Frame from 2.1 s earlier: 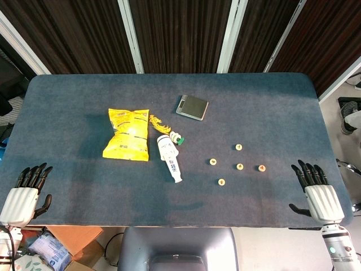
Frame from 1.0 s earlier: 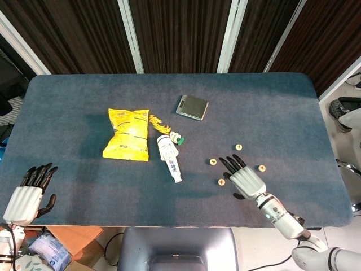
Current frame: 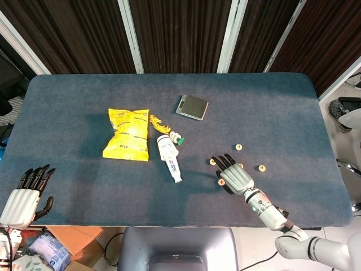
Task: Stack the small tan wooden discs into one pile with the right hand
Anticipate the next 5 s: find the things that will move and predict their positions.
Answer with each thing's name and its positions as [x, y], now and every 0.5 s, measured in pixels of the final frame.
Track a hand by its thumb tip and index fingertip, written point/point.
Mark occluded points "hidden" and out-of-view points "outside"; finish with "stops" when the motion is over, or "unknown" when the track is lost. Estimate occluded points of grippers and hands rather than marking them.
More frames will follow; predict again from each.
small tan wooden disc: [222, 182] [220, 177] [215, 165] [213, 161] stops
right robot hand: [223, 185]/[219, 177] [222, 180]/[218, 172] [216, 169]/[213, 160] [215, 164]/[212, 156] [215, 164]/[211, 154] [217, 166]/[213, 154] [220, 168]/[215, 155] [227, 169]/[222, 157] [240, 171]/[235, 159] [242, 171]/[238, 161] [238, 170]/[235, 161]

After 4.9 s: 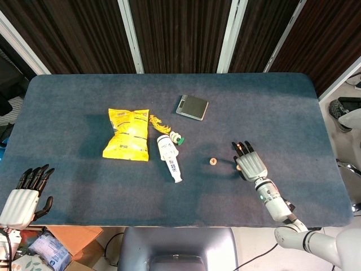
small tan wooden disc: [240, 167] [225, 161] [216, 160] stops
small tan wooden disc: hidden [262, 168] [262, 168] [262, 168] [262, 168] [262, 168] hidden [262, 168] [261, 169] [253, 165] [223, 157]
right robot hand: [240, 171]/[236, 161] [226, 165]/[223, 156] [216, 164]/[213, 155] [214, 164]/[211, 155] [216, 165]/[212, 153] [231, 169]/[227, 156] [256, 175]/[253, 163] [265, 173]/[263, 162] [262, 173]/[261, 163] [254, 169]/[252, 159] [225, 161]/[223, 151]

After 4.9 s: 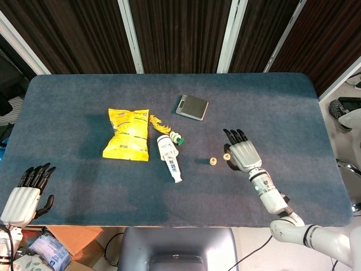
small tan wooden disc: [227, 157] [214, 158] stops
small tan wooden disc: hidden [239, 147] [239, 147] [239, 147] [239, 147] [239, 147] [239, 147] [239, 148] [237, 149] [228, 152] [219, 156]
right robot hand: [228, 161]/[226, 151] [215, 161]/[213, 152] [215, 163]/[213, 153] [216, 163]/[213, 152] [226, 158]/[222, 146] [239, 152]/[237, 140] [239, 152]/[237, 141] [239, 153]/[237, 142] [236, 153]/[235, 143] [228, 156]/[226, 147] [219, 161]/[217, 151]

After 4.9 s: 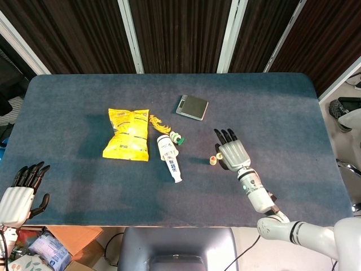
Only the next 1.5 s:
right robot hand: [220, 160]/[218, 151] [217, 161]/[214, 152] [214, 162]/[210, 150] [223, 164]/[216, 141]

